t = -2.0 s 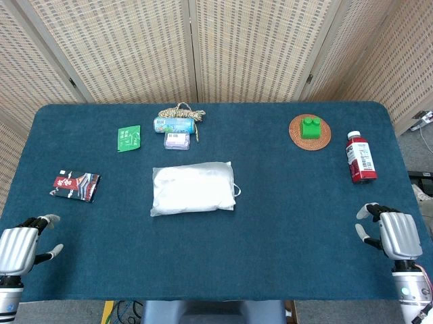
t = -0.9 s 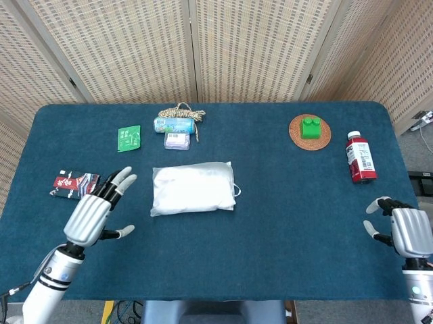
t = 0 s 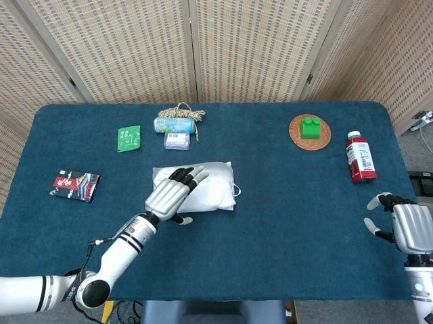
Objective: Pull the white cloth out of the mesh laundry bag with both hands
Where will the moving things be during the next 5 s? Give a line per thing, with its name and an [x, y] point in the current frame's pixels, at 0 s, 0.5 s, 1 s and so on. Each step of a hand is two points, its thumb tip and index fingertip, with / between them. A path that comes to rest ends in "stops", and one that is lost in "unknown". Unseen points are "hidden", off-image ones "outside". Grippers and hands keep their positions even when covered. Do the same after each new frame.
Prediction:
translucent mesh laundry bag: [193, 188] [193, 188] [193, 188] [190, 187] [187, 187] [186, 187] [189, 190] [194, 194] [200, 196] stops
white cloth: [194, 188] [194, 188] [194, 188] [191, 187] [189, 187] [188, 187] [191, 190] [196, 194] [202, 196] stops
left hand: [191, 219]/[208, 174] [198, 213]/[214, 169] [192, 213]/[207, 171] [184, 210]/[200, 172] [182, 206]/[199, 172] [184, 202]/[197, 176] [187, 205]/[199, 180] [191, 210]/[203, 184] [197, 212]/[210, 188] stops
right hand: [366, 219]/[368, 208] [363, 220]/[365, 209] [361, 223]/[363, 212] [357, 225]/[359, 213] [352, 225]/[353, 213] [347, 224]/[348, 212] [340, 215]/[342, 202] [317, 203]/[319, 188] [279, 193]/[279, 176] [250, 197]/[247, 180] [242, 203]/[233, 180]

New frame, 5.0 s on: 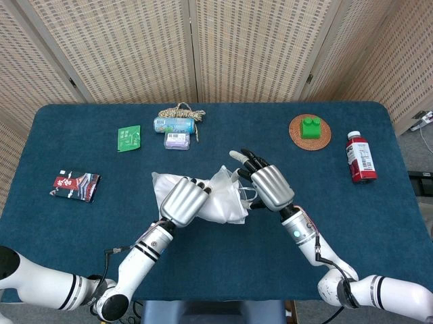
translucent mesh laundry bag: [201, 198] [200, 198] [198, 199] [197, 200] [194, 200] [185, 196] [189, 198] [195, 200] [201, 200] [209, 196] [212, 194]
white cloth: [203, 198] [202, 198] [200, 199] [200, 200] [198, 200] [190, 196] [196, 196] [204, 196] [212, 194] [221, 191] [224, 190]
left hand: [198, 214]/[210, 190] [197, 214]/[210, 189] [193, 214]/[206, 188] [192, 215]/[206, 188] [189, 215]/[202, 188] [176, 211]/[185, 184] [170, 213]/[185, 178] [167, 219]/[185, 183] [166, 225]/[186, 190] [170, 233]/[188, 205] [174, 233]/[192, 209]
right hand: [242, 203]/[233, 180] [239, 207]/[229, 179] [238, 210]/[228, 180] [236, 209]/[224, 181] [231, 205]/[219, 180] [225, 198]/[215, 173] [231, 190]/[225, 169] [238, 187]/[231, 165] [246, 184]/[239, 161] [257, 180]/[251, 157] [262, 178]/[257, 156]

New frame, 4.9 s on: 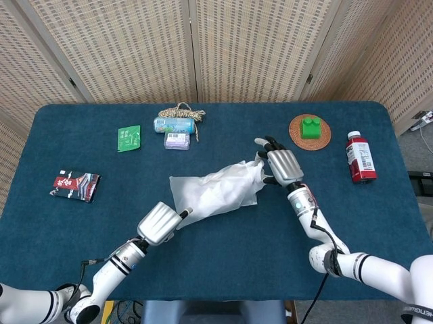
translucent mesh laundry bag: [212, 194] [212, 194] [212, 194] [212, 194] [212, 194] [212, 194] [212, 194] [210, 193] [196, 192] [169, 186] [158, 180]
white cloth: [224, 190] [224, 190] [225, 190] [225, 190] [225, 190] [225, 190] [225, 190] [226, 189] [234, 183] [248, 174] [257, 181]
left hand: [174, 234]/[191, 209] [176, 232]/[192, 208] [178, 230]/[193, 208] [181, 226]/[194, 208] [184, 222]/[195, 207] [186, 220]/[197, 206] [186, 219]/[197, 205] [181, 217]/[191, 204] [161, 212]/[168, 198] [132, 209]/[137, 192] [121, 211]/[129, 178]
right hand: [262, 178]/[257, 156] [262, 179]/[258, 156] [262, 179]/[258, 156] [262, 180]/[258, 157] [262, 181]/[258, 158] [262, 181]/[257, 158] [262, 182]/[257, 158] [265, 179]/[260, 156] [275, 171]/[272, 147] [284, 166]/[282, 140] [279, 168]/[277, 132]

